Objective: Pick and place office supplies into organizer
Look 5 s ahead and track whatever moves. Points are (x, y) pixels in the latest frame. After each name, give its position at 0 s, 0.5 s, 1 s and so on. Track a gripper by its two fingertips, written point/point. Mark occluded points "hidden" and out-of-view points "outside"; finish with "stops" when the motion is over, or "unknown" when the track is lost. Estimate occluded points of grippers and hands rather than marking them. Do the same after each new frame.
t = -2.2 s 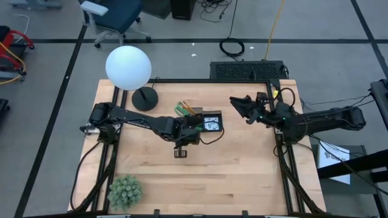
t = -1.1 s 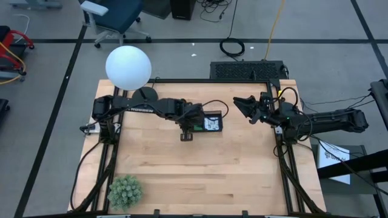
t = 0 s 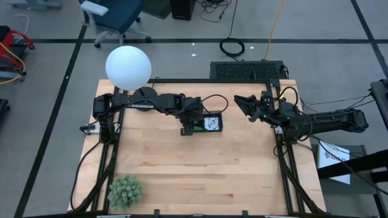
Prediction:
robot's left gripper: (193, 118)/(193, 122) (193, 117)/(193, 122) (189, 117)/(189, 122) (179, 102)/(180, 108) (169, 106)/(169, 111) (142, 101)/(143, 106) (125, 102)/(125, 106) (130, 101)/(131, 106) (141, 107)/(141, 111) (149, 111)/(149, 115) (151, 116)/(151, 120)
robot's right gripper: (235, 98)/(234, 96) (235, 98)/(234, 96) (235, 98)/(235, 95) (247, 94)/(245, 90) (273, 92)/(271, 87) (287, 89)/(285, 84) (282, 95)/(279, 91) (278, 97)/(275, 93) (278, 97)/(275, 93) (265, 103)/(265, 98) (254, 112)/(257, 105)

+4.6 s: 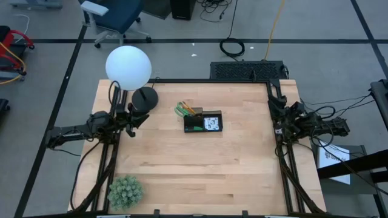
robot's left gripper: (150, 112)/(150, 116) (152, 118)/(152, 122) stops
robot's right gripper: (264, 103)/(264, 98) (249, 116)/(252, 109) (242, 135)/(242, 128) stops

